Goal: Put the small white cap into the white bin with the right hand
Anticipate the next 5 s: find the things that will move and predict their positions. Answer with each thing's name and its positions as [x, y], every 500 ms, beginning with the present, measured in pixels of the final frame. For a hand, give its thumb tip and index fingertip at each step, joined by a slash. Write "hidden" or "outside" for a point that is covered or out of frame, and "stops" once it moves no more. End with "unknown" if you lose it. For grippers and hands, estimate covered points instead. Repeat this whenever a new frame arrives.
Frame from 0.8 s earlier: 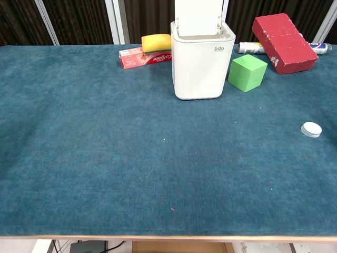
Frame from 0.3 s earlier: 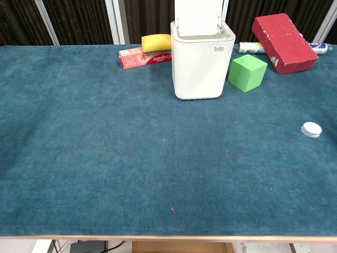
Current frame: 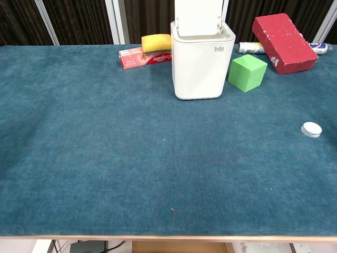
small white cap: [311, 130] [311, 130] [311, 130] [311, 130] [312, 129] [307, 119] [283, 84] [243, 33] [209, 14] [208, 29] hidden
right robot hand: outside outside [330, 135]/[329, 120] [315, 135]/[315, 120] [308, 135]/[313, 122] [302, 124]/[309, 113] [278, 90]/[285, 78] [239, 39]/[246, 27] [203, 20]/[213, 8] [201, 31]/[210, 20] [203, 32]/[209, 17]

